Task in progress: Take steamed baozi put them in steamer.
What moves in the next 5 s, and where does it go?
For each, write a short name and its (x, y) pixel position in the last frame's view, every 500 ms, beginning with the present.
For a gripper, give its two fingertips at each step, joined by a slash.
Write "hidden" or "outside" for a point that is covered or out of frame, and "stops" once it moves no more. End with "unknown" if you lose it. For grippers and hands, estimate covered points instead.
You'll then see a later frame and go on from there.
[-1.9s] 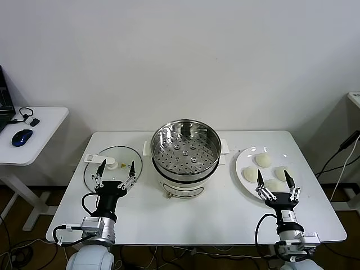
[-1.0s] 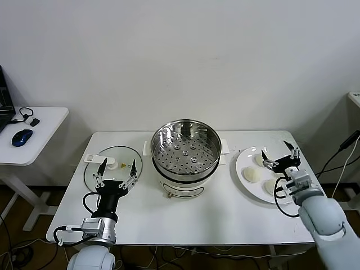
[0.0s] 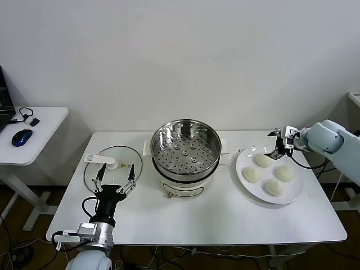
white baozi: (263, 160) (263, 160) (263, 160) (263, 160) (263, 160) (263, 160) (263, 158) (261, 150) (260, 142) (234, 131) (209, 123)
robot's left gripper: (105, 161)/(132, 162) (102, 162)/(128, 162) (100, 163)/(126, 163) (100, 164)/(126, 164) (99, 164)/(125, 164) (99, 164)/(125, 164) (99, 163)/(125, 163) (97, 162)/(123, 162) stops
robot's right gripper: (267, 140)/(264, 159) (274, 146)/(276, 163) (269, 145)/(273, 161) (265, 150)/(268, 167) (262, 152)/(265, 168) (262, 153)/(264, 169) (262, 154)/(264, 169) (263, 153)/(264, 165) (255, 136)/(259, 148) (228, 123)/(237, 135) (199, 117)/(211, 125)

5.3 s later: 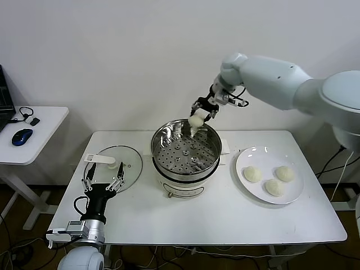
white baozi: (196, 121) (187, 126) (184, 132) (185, 136) stops
robot's left gripper: (94, 161)/(121, 160) (92, 161)/(118, 160) (90, 161)/(117, 160) (90, 161)/(116, 160) (90, 162)/(116, 160) (90, 161)/(116, 160) (91, 161)/(117, 160) (91, 161)/(117, 160) (91, 162)/(117, 160) (90, 164)/(116, 162) (87, 165)/(113, 164)
robot's right gripper: (187, 118)/(200, 124) (177, 123)/(190, 129) (176, 131)/(188, 137) (177, 134)/(191, 140) (175, 133)/(192, 141) (179, 132)/(197, 141) (195, 138)/(214, 152) (232, 141)/(246, 159) (255, 153)/(264, 172) (256, 156)/(263, 174) (255, 163)/(260, 181)

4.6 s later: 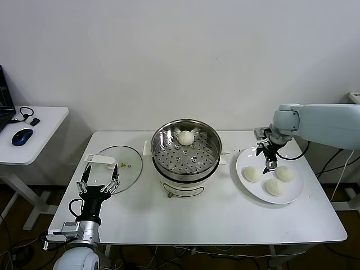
white baozi: (252, 174) (252, 174) (252, 174) (250, 171) (244, 157) (238, 143) (217, 134) (190, 132) (179, 140) (169, 148) (167, 150)
robot's left gripper: (89, 164)/(115, 162) (87, 165)/(113, 164) (86, 165)/(112, 164) (86, 165)/(112, 163) (85, 164)/(111, 162) (86, 163)/(112, 162) (88, 161)/(114, 161) (84, 159)/(111, 158) (82, 159)/(109, 158) stops
robot's right gripper: (256, 157)/(261, 175) (255, 164)/(259, 182) (251, 167)/(255, 185) (250, 170)/(252, 182) (249, 162)/(252, 174) (237, 139)/(244, 151) (212, 127)/(218, 140) (183, 129)/(188, 142) (169, 137)/(173, 150) (165, 145)/(168, 157) (165, 140)/(170, 158)

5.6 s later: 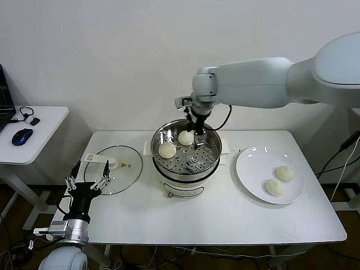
white baozi: (274, 187) (274, 187) (274, 187) (274, 187) (274, 187) (274, 187) (274, 186) (272, 179) (252, 153) (219, 149) (197, 158)
robot's left gripper: (79, 159)/(107, 158) (81, 162)/(108, 161) (83, 166)/(111, 166) (82, 168)/(110, 168) (81, 169)/(109, 168) (81, 169)/(109, 168) (80, 169)/(108, 168) (80, 168)/(108, 167) stops
robot's right gripper: (189, 133)/(195, 151) (232, 141)/(239, 160) (259, 156)/(266, 175) (268, 169)/(275, 187) (272, 178)/(279, 196) (270, 178)/(277, 197) (270, 182)/(276, 195) (267, 174)/(273, 187) (247, 148)/(257, 160) (209, 144)/(224, 153) (185, 158)/(202, 162)

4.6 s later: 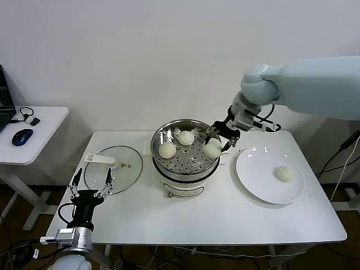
white baozi: (212, 149) (193, 160) (190, 163) (188, 165) stops
robot's right gripper: (202, 146)/(218, 155) (183, 160)/(200, 164) (176, 164)/(192, 166) (177, 165)/(196, 167) (176, 159)/(198, 162) (212, 143)/(234, 153) (255, 143)/(272, 159) (274, 153)/(286, 170) (283, 162)/(293, 179) (283, 163)/(292, 180) (281, 166)/(288, 183)

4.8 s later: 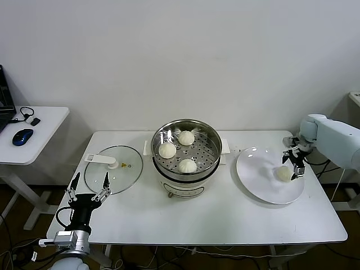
white baozi: (285, 173) (285, 173) (286, 171) (281, 158) (259, 143) (228, 135) (210, 138) (205, 145) (204, 150) stops
robot's left gripper: (78, 171)/(106, 170) (78, 170)/(106, 170) (79, 170)/(106, 169) (77, 168)/(105, 168) (77, 165)/(105, 165) (76, 163)/(104, 163) (73, 165)/(102, 165) (74, 166)/(102, 165) (74, 165)/(102, 165) stops
robot's right gripper: (282, 164)/(290, 181) (280, 166)/(287, 183) (282, 169)/(287, 180) (278, 155)/(284, 166) (256, 136)/(262, 149) (224, 130)/(229, 143) (204, 134)/(208, 147) (202, 141)/(205, 153) (200, 140)/(204, 157) (204, 133)/(207, 151) (219, 123)/(218, 142)

